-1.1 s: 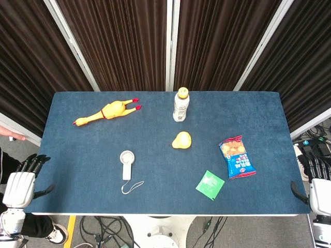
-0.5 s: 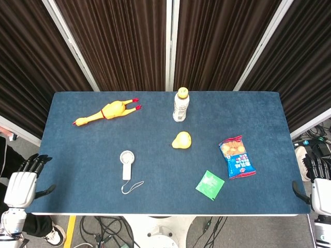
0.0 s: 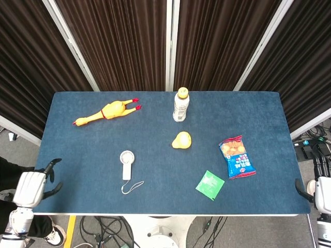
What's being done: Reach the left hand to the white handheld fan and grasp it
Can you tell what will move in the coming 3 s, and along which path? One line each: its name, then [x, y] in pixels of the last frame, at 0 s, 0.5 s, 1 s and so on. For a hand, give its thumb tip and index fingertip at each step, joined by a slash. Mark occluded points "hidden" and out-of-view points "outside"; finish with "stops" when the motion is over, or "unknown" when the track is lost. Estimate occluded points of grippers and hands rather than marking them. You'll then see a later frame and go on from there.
left robot hand: [62, 183]/[62, 160] [88, 187]/[95, 168] [112, 188]/[121, 171] [121, 186]/[131, 168] [116, 183]/[127, 165] stops

